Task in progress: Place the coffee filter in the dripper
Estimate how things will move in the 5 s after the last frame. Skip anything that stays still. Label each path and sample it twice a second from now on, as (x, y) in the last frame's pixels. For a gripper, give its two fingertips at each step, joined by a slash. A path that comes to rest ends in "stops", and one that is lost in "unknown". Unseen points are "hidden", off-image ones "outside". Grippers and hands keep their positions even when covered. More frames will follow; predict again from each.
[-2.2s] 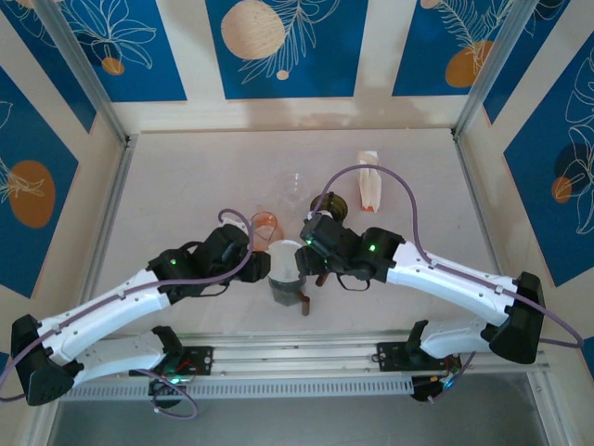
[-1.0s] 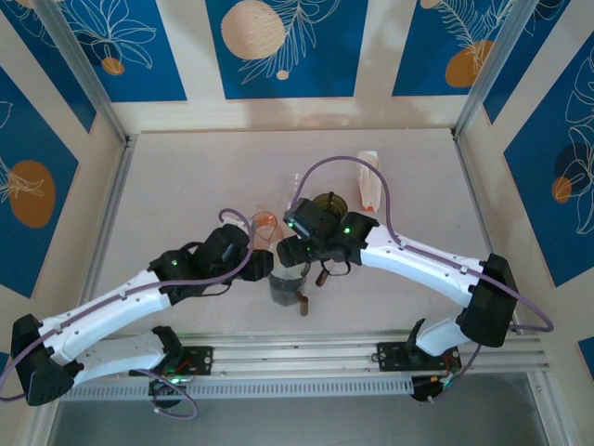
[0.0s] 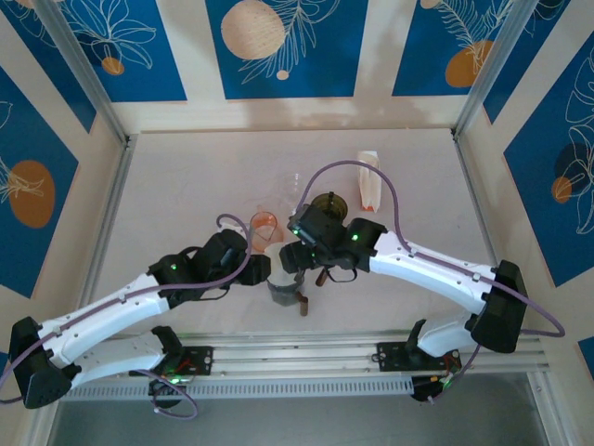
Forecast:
robot's left gripper: (251, 263)/(267, 264) (248, 263)/(268, 264) (245, 263)/(264, 263) (245, 263)/(264, 263) (245, 263)/(264, 264) (245, 263)/(263, 264) (244, 263)/(263, 263) (240, 262)/(263, 262) (225, 257)/(253, 256) (210, 262)/(238, 258) (224, 246)/(243, 239)
robot's right gripper: (288, 259)/(311, 251) (289, 268)/(311, 260) (288, 270)/(311, 261) (288, 273)/(310, 263) (291, 265)/(314, 255) (303, 264)/(327, 255) (305, 260)/(329, 252) (311, 258)/(335, 251) (326, 270)/(345, 267) (325, 288)/(340, 289) (328, 291)/(342, 293)

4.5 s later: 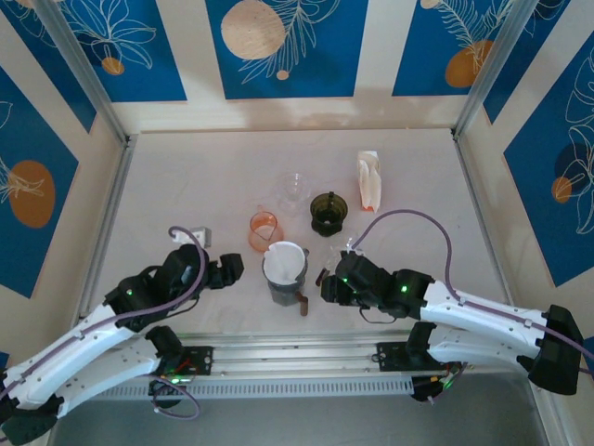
orange glass server: (265, 231) (265, 231) (265, 231) (265, 232) (256, 235) (234, 251) (215, 274) (209, 282) stops
robot's left gripper: (210, 261)/(238, 258) (224, 246)/(243, 238) (239, 226)/(255, 220) (244, 223)/(254, 220) (241, 228)/(243, 228) (214, 247)/(217, 246) (195, 270)/(198, 269) (190, 277)/(196, 276) (185, 277)/(203, 272) (181, 268)/(212, 257) (184, 269)/(214, 256)
robot's right gripper: (325, 288)/(340, 289) (328, 291)/(342, 293) (328, 291)/(342, 293) (331, 293)/(345, 295) (334, 291)/(348, 293) (332, 299)/(346, 301) (326, 304)/(340, 304) (325, 306)/(340, 305) (314, 311)/(330, 307) (303, 316)/(316, 308) (295, 307)/(305, 300)

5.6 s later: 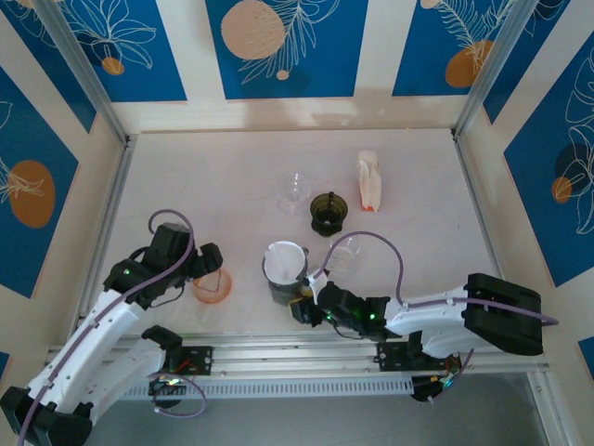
white paper coffee filter: (284, 263) (273, 247) (262, 230) (250, 213) (239, 196) stops
orange glass server: (211, 283) (211, 283) (211, 283) (211, 283) (211, 283) (214, 283) (218, 282) (228, 282) (263, 284) (283, 286) (282, 287)
grey server with wooden handle: (287, 287) (276, 272) (265, 257) (255, 241) (244, 225) stops
grey dripper: (285, 269) (274, 253) (263, 238) (251, 221) (239, 203) stops
robot's left gripper: (184, 268)/(214, 256) (182, 272)/(210, 258) (181, 277)/(207, 262) (181, 279)/(207, 264) (181, 281)/(206, 266) (182, 283)/(207, 268) (189, 281)/(203, 274) (205, 283)/(208, 282) (247, 276)/(249, 276) (266, 274)/(271, 275) (263, 274)/(277, 277)
robot's right gripper: (292, 302)/(302, 295) (287, 291)/(297, 285) (271, 270)/(282, 265) (254, 245)/(264, 241) (248, 238)/(261, 234) (251, 250)/(266, 244) (264, 260)/(280, 252) (299, 254)/(316, 248) (330, 254)/(349, 251) (345, 260)/(364, 258) (344, 260)/(364, 259)

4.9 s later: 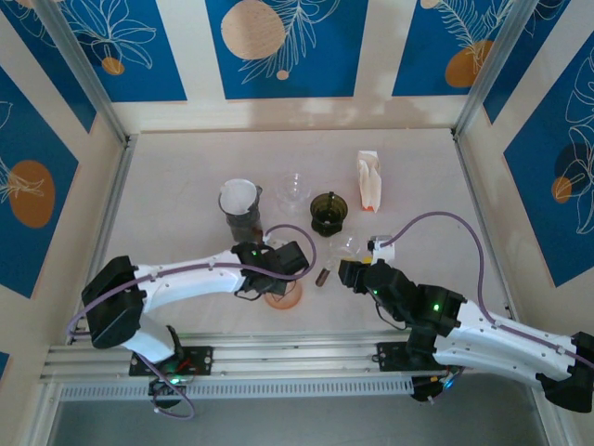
olive green dripper: (329, 213) (329, 213) (329, 213) (328, 211) (327, 209) (333, 202) (316, 209) (299, 236) (281, 269) stops
robot's left gripper: (264, 275)/(276, 278) (244, 256)/(271, 259) (219, 261)/(255, 264) (212, 266)/(246, 267) (204, 269)/(239, 268) (204, 269)/(238, 268) (202, 269)/(237, 267) stops
robot's right gripper: (345, 260)/(364, 259) (335, 257)/(355, 256) (334, 202)/(353, 206) (341, 202)/(356, 206) (342, 204)/(345, 205) (349, 195)/(351, 196) (338, 193)/(339, 194) (307, 240)/(309, 240) (296, 256)/(297, 256) (294, 259)/(296, 259) (288, 261)/(306, 258)

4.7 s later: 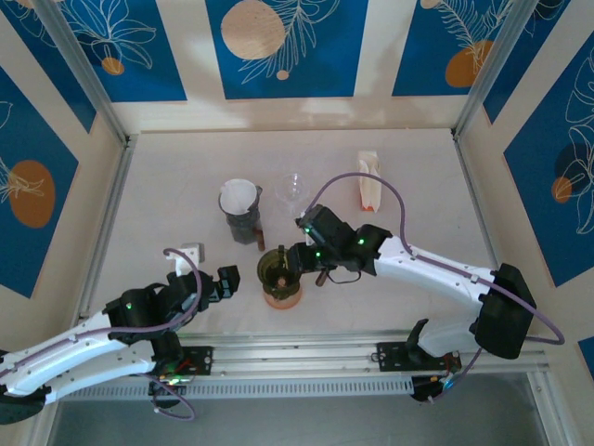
white paper coffee filter: (369, 178) (369, 178) (369, 178) (369, 178) (369, 178) (369, 178) (369, 178) (369, 178) (371, 180) (379, 188) (375, 201)
robot's right gripper: (290, 261)/(299, 260) (295, 251)/(313, 249) (343, 208)/(360, 213) (364, 180)/(374, 183) (365, 172)/(373, 175) (369, 174)/(375, 175) (368, 175)/(374, 177) (372, 175)/(373, 176) (375, 175)/(375, 175) (383, 177)/(383, 177) (383, 189)/(383, 189)

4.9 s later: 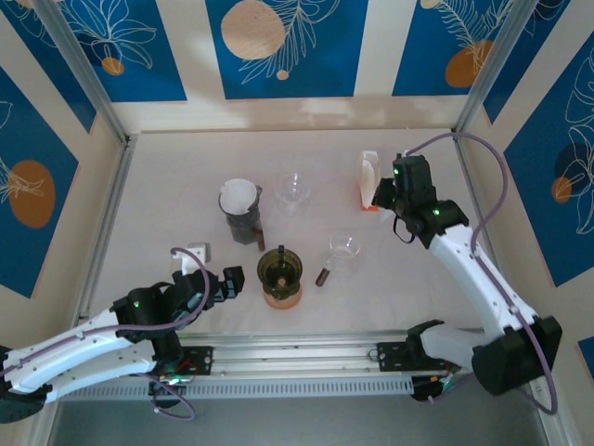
white paper coffee filter: (385, 194) (333, 226) (308, 256) (293, 262) (286, 266) (282, 265) stops
robot's left gripper: (202, 270)/(237, 268) (202, 269)/(237, 267) (202, 269)/(237, 267) (206, 271)/(240, 271) (208, 270)/(242, 272) (209, 271)/(243, 273) (213, 269)/(246, 270) (236, 253)/(260, 257) (241, 256)/(256, 258) (242, 259)/(256, 261) (241, 260)/(258, 263)
robot's right gripper: (387, 186)/(387, 186) (337, 218)/(337, 218) (307, 252)/(307, 251) (285, 251)/(285, 251) (269, 257)/(269, 257) (267, 261)/(267, 261) (264, 258)/(278, 249) (291, 261)/(307, 254) (295, 258)/(307, 253) (294, 260)/(303, 256) (297, 260)/(299, 259)

